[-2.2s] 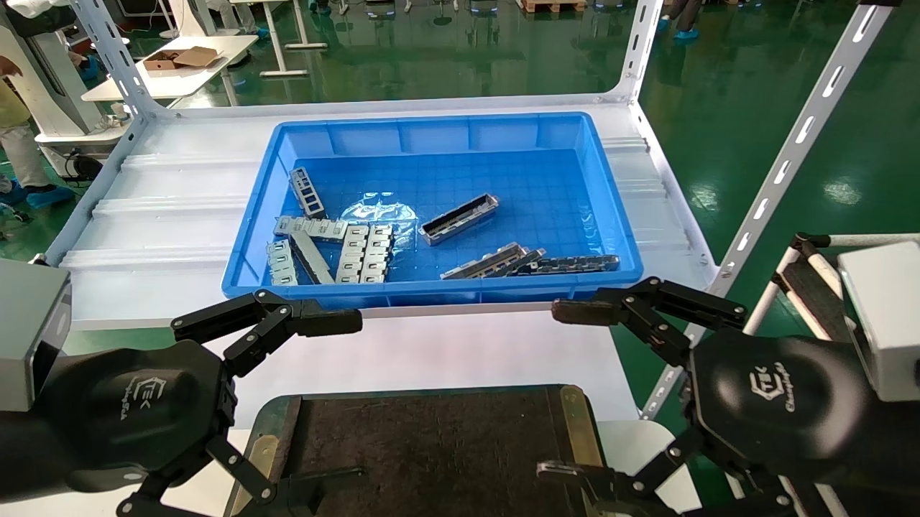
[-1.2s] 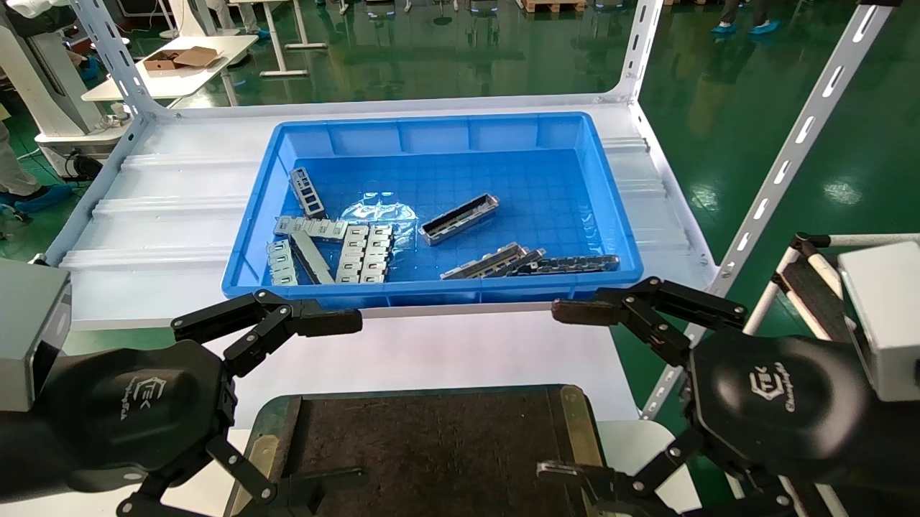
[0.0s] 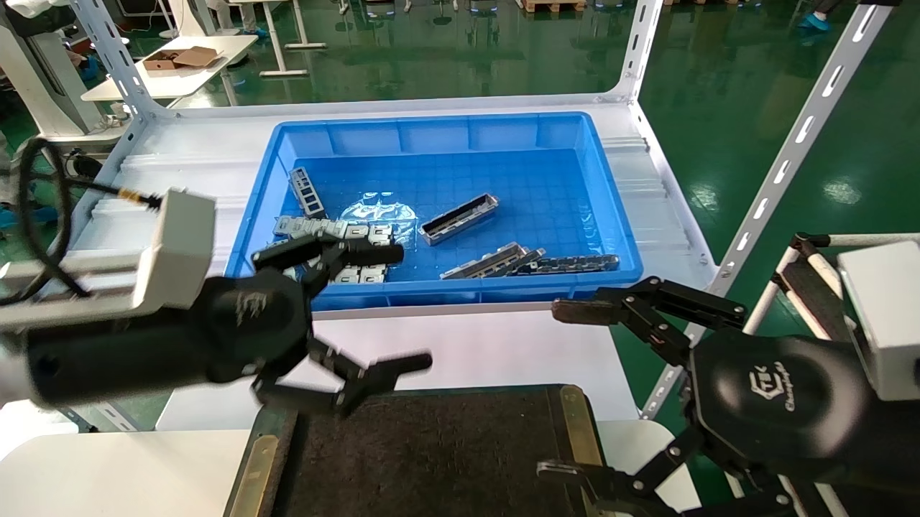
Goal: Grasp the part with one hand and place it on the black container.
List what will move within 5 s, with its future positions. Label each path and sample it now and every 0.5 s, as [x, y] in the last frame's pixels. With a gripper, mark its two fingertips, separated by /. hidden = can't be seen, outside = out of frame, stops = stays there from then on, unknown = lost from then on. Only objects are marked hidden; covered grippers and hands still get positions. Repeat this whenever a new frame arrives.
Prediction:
rectangular metal bracket: [460, 218] [460, 218] [460, 218] [460, 218] [460, 218] [459, 217] [463, 199] [486, 200] [507, 278] [519, 391] [506, 422]
robot's left gripper: [416, 335]/[395, 253] [447, 243]/[416, 191] [459, 227]/[425, 188] [450, 238]/[415, 202] [448, 242]/[416, 211] [445, 243]/[423, 222] [443, 221]/[433, 212] [464, 215]/[455, 204] [473, 282]/[466, 267] [475, 408]/[470, 392] [481, 453]/[472, 442]
robot's right gripper: [599, 457]/[600, 332] [599, 457]/[600, 332] [599, 457]/[600, 332] [599, 457]/[600, 332] [594, 449]/[596, 336] [580, 423]/[583, 353] [574, 397]/[575, 374] [574, 388]/[574, 382] stops

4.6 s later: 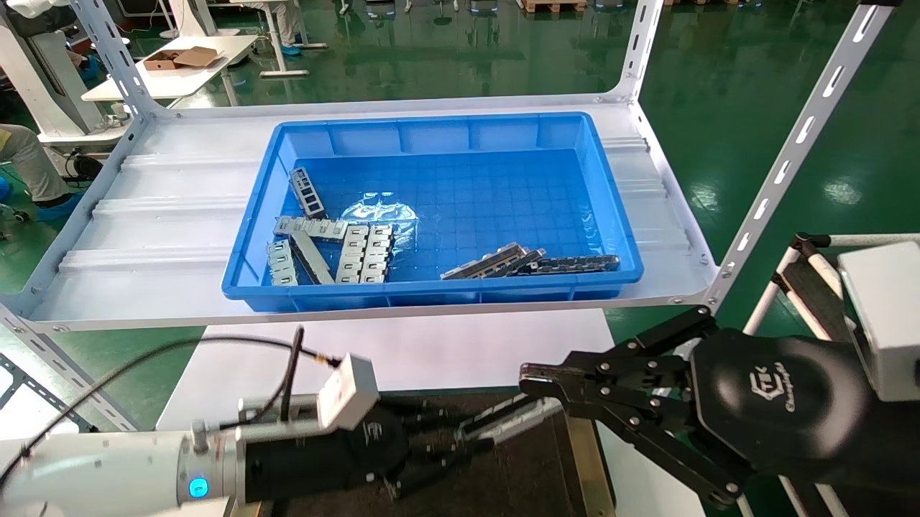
rectangular metal bracket: [510, 416] [505, 424] [507, 417] [506, 415] [501, 417] [494, 422] [492, 426] stops
robot's left gripper: [474, 428]/[468, 413] [487, 451]/[477, 441] [502, 443]/[490, 438] [502, 438]/[491, 435] [500, 439]/[488, 437] [494, 446]/[482, 446] [491, 452]/[478, 451] [498, 451]/[480, 451] [511, 437]/[476, 433] [509, 451]/[465, 429] [472, 486]/[436, 442]
robot's right gripper: [574, 388]/[574, 382] [574, 388]/[574, 382] [574, 388]/[574, 382] [574, 388]/[574, 382] [574, 388]/[574, 382] [574, 388]/[574, 382] [574, 388]/[574, 382] [574, 396]/[575, 375] [579, 420]/[582, 355] [593, 447]/[595, 337] [599, 456]/[600, 332]

